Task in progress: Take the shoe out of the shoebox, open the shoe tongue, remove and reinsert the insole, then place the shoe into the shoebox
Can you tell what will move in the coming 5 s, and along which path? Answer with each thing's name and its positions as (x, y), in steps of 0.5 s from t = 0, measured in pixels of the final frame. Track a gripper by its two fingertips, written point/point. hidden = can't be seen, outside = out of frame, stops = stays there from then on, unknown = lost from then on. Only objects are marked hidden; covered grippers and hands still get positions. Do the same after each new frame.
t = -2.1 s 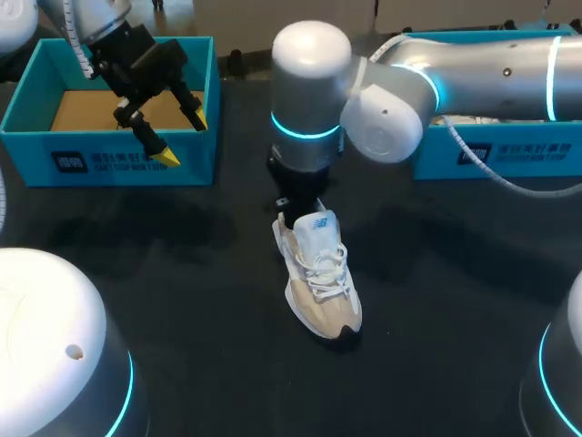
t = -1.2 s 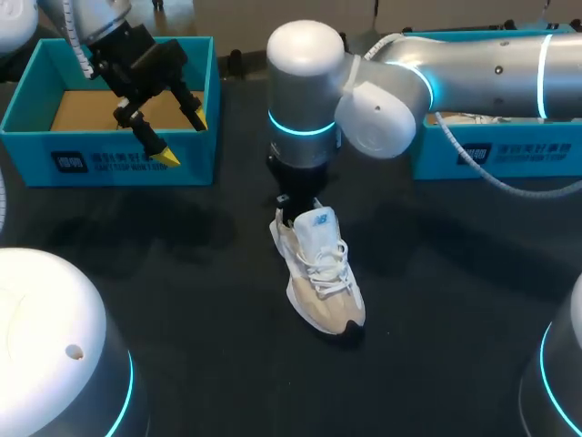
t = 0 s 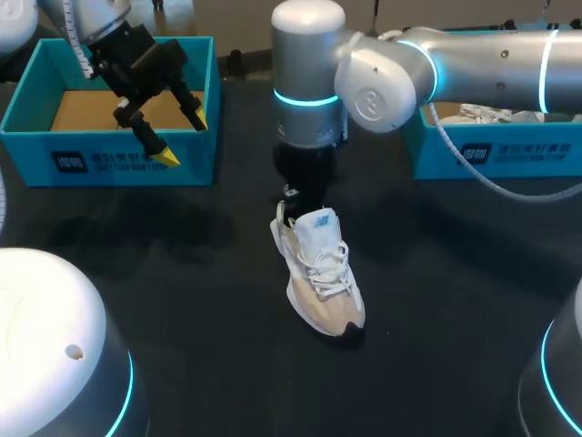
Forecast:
robot's right gripper: (310, 234)/(310, 234) (316, 232)/(316, 232) (304, 238)/(331, 229) (295, 243)/(336, 229) (292, 239)/(335, 226) (293, 235)/(340, 221) (305, 244)/(343, 235) (315, 238)/(320, 237) (313, 241)/(321, 239) (310, 239)/(319, 236) (303, 222)/(328, 211)

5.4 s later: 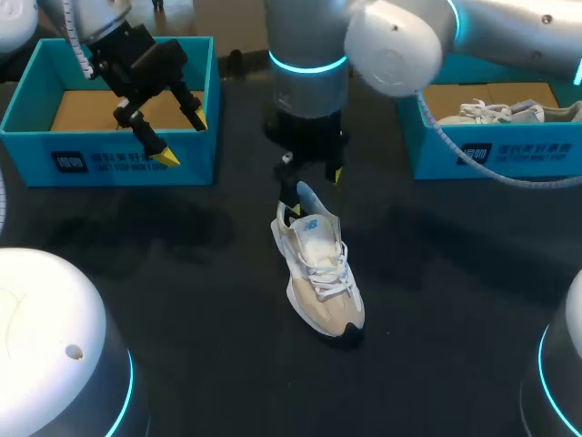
white and beige sneaker: (317, 262) (317, 262) (317, 262) (317, 262) (317, 262) (317, 262) (317, 262) (318, 264) (323, 254) (332, 231) (349, 193)
robot's right gripper: (297, 212)/(331, 185) (302, 214)/(327, 181) (310, 215)/(313, 174) (315, 203)/(301, 165) (307, 203)/(292, 166) (304, 210)/(288, 175) (302, 211)/(291, 184) (300, 209)/(295, 195) (301, 203)/(300, 199) (305, 183)/(304, 178) (324, 139)/(323, 134)

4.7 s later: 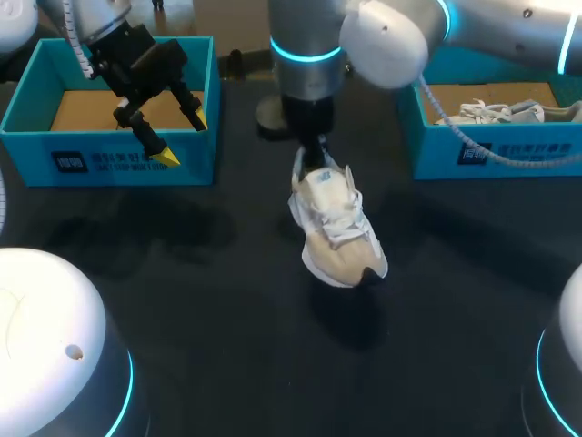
white and beige sneaker: (336, 219) (358, 175) (380, 137) (391, 127) (416, 118) (464, 101) (511, 83) (542, 73) (548, 72) (562, 58) (547, 46)
robot's right gripper: (312, 168)/(311, 164) (334, 119)/(333, 114) (355, 84)/(354, 79) (365, 73)/(364, 68) (392, 59)/(391, 54) (446, 48)/(444, 43) (494, 32)/(492, 27) (508, 24)/(506, 19) (513, 25)/(511, 20) (540, 10)/(539, 6) outside

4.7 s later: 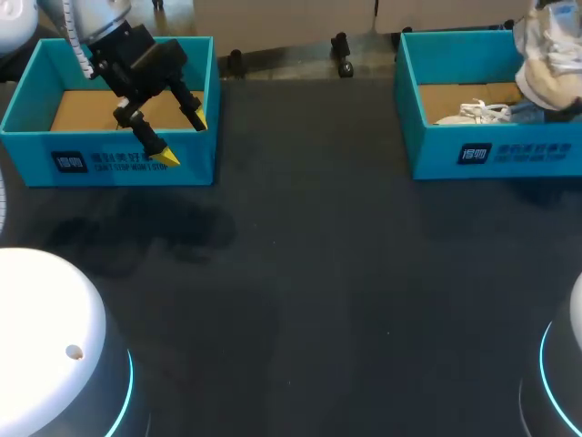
white and beige sneaker: (555, 51) (541, 42) (528, 37) (520, 28) (511, 26) (504, 39) (499, 57) (496, 68) (493, 77) (491, 83) (491, 85)
robot's right gripper: (548, 1)/outside (572, 1)/outside outside outside outside (576, 26)/(580, 24) (570, 44)/(576, 43) (566, 57)/(572, 55) (562, 66)/(567, 65) (556, 77)/(561, 75) (553, 82)/(562, 80)

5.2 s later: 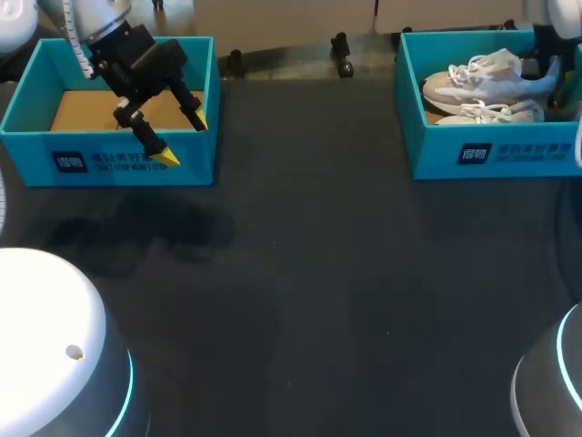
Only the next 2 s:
robot's left gripper: (201, 131)/(176, 163) (201, 131)/(176, 163) (201, 131)/(176, 163) (201, 131)/(177, 163) (190, 112)/(188, 139)
robot's right gripper: (553, 81)/(564, 78) (553, 74)/(569, 70) (549, 63)/(569, 58) (529, 60)/(572, 51) (522, 65)/(566, 56)

